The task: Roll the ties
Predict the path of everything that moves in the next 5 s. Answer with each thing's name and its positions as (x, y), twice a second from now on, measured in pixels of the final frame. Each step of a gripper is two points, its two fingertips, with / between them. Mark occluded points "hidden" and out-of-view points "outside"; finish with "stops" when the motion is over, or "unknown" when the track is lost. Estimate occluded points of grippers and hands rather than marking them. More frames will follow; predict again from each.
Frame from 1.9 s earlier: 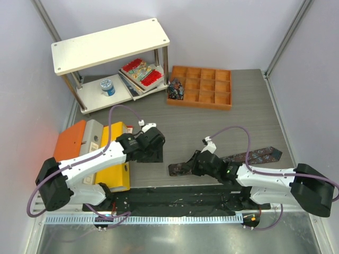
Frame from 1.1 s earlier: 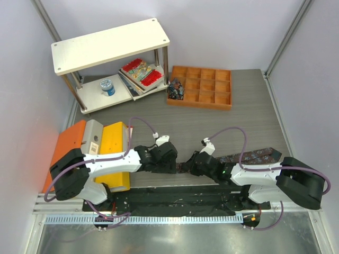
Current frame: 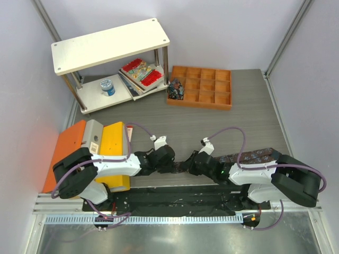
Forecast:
dark brown patterned tie: (228, 161) (213, 161) (204, 160) (209, 161) (212, 161) (207, 160) (203, 160) stops
robot's left gripper: (173, 167)/(174, 167) (158, 163)/(158, 163) (148, 157)/(148, 157) (162, 155)/(163, 155) (161, 154)/(162, 154) (156, 161)/(157, 161) (153, 160)/(154, 160) (152, 158)/(152, 158) (152, 159)/(152, 159) (155, 159)/(155, 159) (161, 156)/(161, 157)
robot's right gripper: (182, 165)/(183, 166) (182, 161)/(188, 163) (190, 162)/(194, 164) (204, 163)/(208, 165) (201, 161)/(204, 163) (175, 161)/(177, 162) (165, 157)/(166, 158) (163, 157)/(164, 158) (158, 161)/(158, 162) (156, 160)/(157, 160) (168, 165)/(170, 166)

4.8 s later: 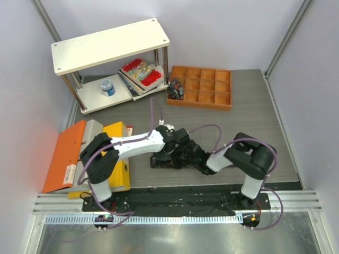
robot's left gripper: (158, 159)/(159, 159) (161, 159)/(162, 159) (161, 162)/(173, 166) (163, 157)/(179, 161) (144, 146)/(160, 146) (126, 155)/(143, 153) (127, 156)/(143, 154) (140, 157)/(156, 156) (152, 161)/(165, 160) (158, 162)/(165, 161) (162, 158)/(163, 158)
robot's right gripper: (159, 162)/(160, 163) (177, 166)/(179, 167) (191, 165)/(193, 166) (186, 158)/(189, 159) (178, 155)/(180, 156) (154, 155)/(156, 155) (167, 159)/(169, 159) (172, 160)/(174, 160) (173, 160)/(175, 161) (173, 161)/(175, 161) (175, 159)/(177, 159)

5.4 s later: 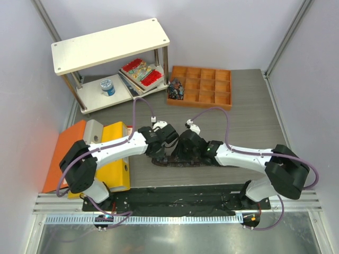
robot's left gripper: (155, 156)/(156, 156) (156, 156)/(157, 156) (155, 154)/(156, 154) (157, 153)/(157, 154) (170, 156)/(171, 157) (167, 157)/(179, 161) (161, 153)/(175, 155) (148, 169)/(151, 169) (161, 169)/(161, 169) (166, 167)/(167, 167) (167, 166)/(167, 166)
robot's right gripper: (172, 154)/(174, 155) (163, 160)/(165, 160) (165, 159)/(167, 159) (195, 160)/(197, 161) (206, 161)/(208, 162) (210, 158)/(212, 159) (204, 145)/(207, 146) (175, 137)/(177, 138) (168, 145)/(170, 145) (163, 150)/(165, 150) (163, 156)/(165, 156)

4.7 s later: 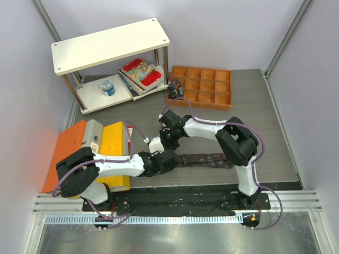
dark brown patterned tie: (199, 160) (200, 161) (200, 161) (201, 162) (203, 164) (202, 164) (202, 164) (202, 164) (202, 164) (203, 166) (195, 160)
robot's left gripper: (167, 166)/(167, 166) (167, 166)/(167, 166) (167, 166)/(167, 166) (166, 166)/(167, 165) (163, 166)/(164, 166) (153, 165)/(158, 164) (146, 158)/(158, 156) (148, 152)/(161, 151) (158, 155)/(170, 156) (167, 155)/(171, 155) (165, 151)/(166, 151)
robot's right gripper: (162, 155)/(164, 154) (162, 157)/(164, 157) (161, 158)/(163, 158) (162, 157)/(166, 157) (172, 135)/(177, 135) (173, 145)/(174, 146) (174, 154)/(174, 155) (179, 159)/(180, 159) (180, 160)/(180, 160) (180, 160)/(180, 160) (175, 156)/(175, 157)

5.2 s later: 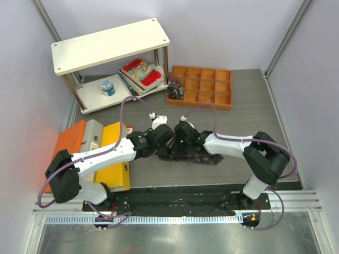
dark brown patterned tie: (191, 156) (186, 156) (190, 158) (193, 160) (180, 158) (178, 157) (178, 156) stops
robot's left gripper: (161, 148)/(162, 149) (159, 152)/(159, 152) (167, 151)/(167, 151) (172, 150)/(173, 150) (155, 147)/(156, 147) (155, 150)/(155, 150) (163, 153)/(166, 154) (164, 152)/(177, 155) (146, 145)/(161, 146) (138, 148)/(151, 148) (143, 148)/(156, 148)
robot's right gripper: (170, 153)/(170, 153) (164, 153)/(164, 153) (175, 155)/(175, 155) (185, 157)/(186, 157) (189, 152)/(190, 152) (197, 146)/(197, 146) (201, 150)/(202, 151) (200, 147)/(201, 147) (181, 142)/(182, 142) (160, 147)/(161, 147) (162, 150)/(163, 150)

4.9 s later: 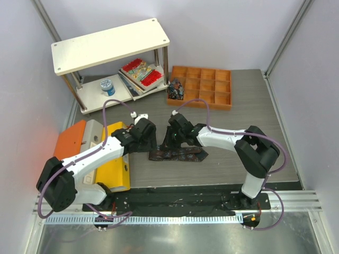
dark brown patterned tie: (177, 154) (179, 154) (180, 155) (175, 155) (169, 155) (171, 156) (180, 157) (177, 157) (178, 158) stops
robot's left gripper: (142, 148)/(155, 147) (146, 152)/(157, 151) (155, 151)/(157, 150) (152, 149)/(153, 149) (151, 148)/(152, 148) (156, 149)/(157, 149) (162, 146)/(164, 146) (161, 146)/(162, 147) (166, 149)/(167, 150) (176, 155)/(179, 156) (177, 153)/(189, 156)
robot's right gripper: (161, 149)/(162, 149) (163, 151)/(164, 151) (163, 151)/(164, 151) (164, 150)/(165, 150) (159, 156)/(160, 156) (164, 159)/(164, 159) (188, 162)/(189, 163) (195, 159)/(196, 160) (193, 158)/(193, 159) (194, 158)/(195, 158) (197, 159)/(197, 160)

